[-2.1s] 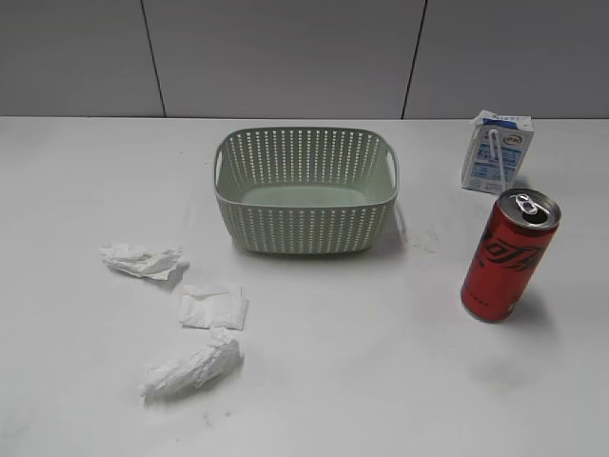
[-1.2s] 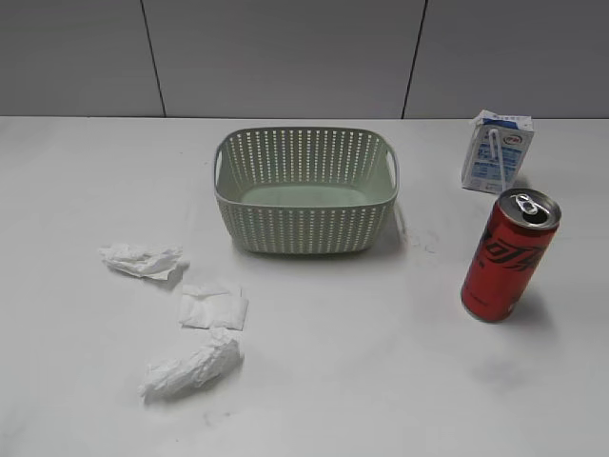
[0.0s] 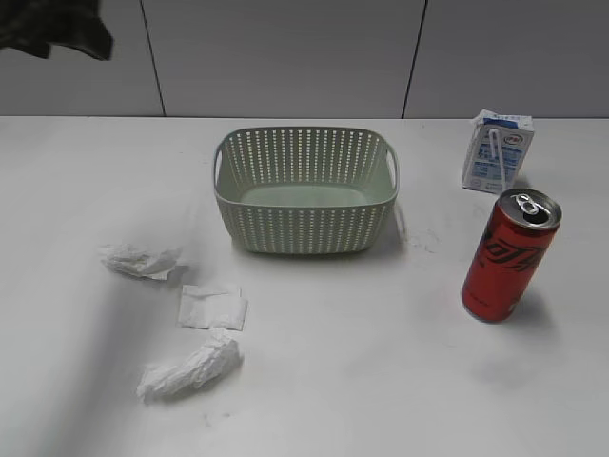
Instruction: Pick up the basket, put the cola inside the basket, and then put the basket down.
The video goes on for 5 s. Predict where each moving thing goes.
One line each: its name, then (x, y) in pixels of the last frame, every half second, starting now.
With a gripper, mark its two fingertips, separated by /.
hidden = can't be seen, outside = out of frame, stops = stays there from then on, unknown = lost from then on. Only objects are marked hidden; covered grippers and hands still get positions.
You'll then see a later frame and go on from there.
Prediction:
green perforated basket: (305, 190) (305, 190) (305, 190) (302, 196) (309, 181) (315, 183) (318, 194) (321, 203) (322, 201) (325, 197) (328, 195)
red cola can: (510, 255) (510, 255) (510, 255) (510, 255) (510, 255) (510, 255) (510, 255) (510, 255) (501, 229) (466, 122) (431, 54)
robot's left gripper: (52, 48)/(104, 53) (175, 123)/(221, 129) (204, 188)/(246, 189) (226, 196)/(226, 196) (216, 179)/(216, 179) (226, 198)/(226, 198) (226, 202)/(226, 202) (228, 198)/(228, 198) (229, 197)/(229, 197) (232, 197)/(232, 197) (236, 194)/(236, 194)
robot's right gripper: outside outside outside outside outside outside (516, 169)/(587, 164) (489, 204)/(555, 200) (486, 230)/(539, 229) (508, 123)/(562, 125) (379, 56)/(431, 52)

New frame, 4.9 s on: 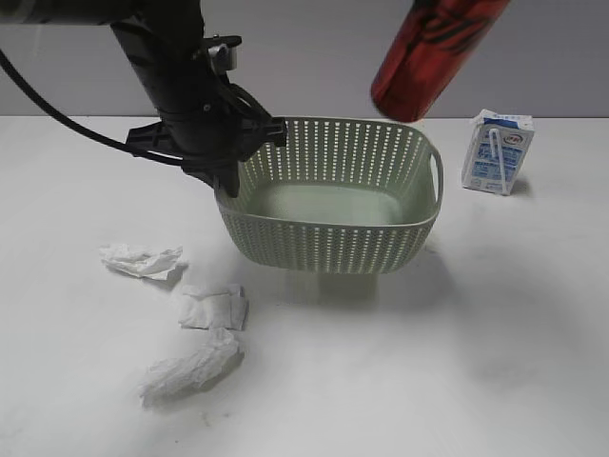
green perforated basket: (328, 194) (328, 195) (327, 197) (320, 197) (309, 196) (302, 196) stops
red cola can: (439, 40) (408, 100) (378, 161) (357, 184) (344, 182) (335, 181) stops
robot's left gripper: (236, 194)/(236, 194) (234, 194)/(234, 194) (234, 195)/(234, 195) (231, 194)/(231, 194) (216, 188)/(216, 188) (215, 198)/(236, 195) (148, 146)/(199, 139) outside/(7, 104) outside outside outside
robot's right gripper: outside (345, 160)/(389, 152) (344, 124)/(403, 113) (473, 24)/(539, 21) outside outside outside outside outside outside outside

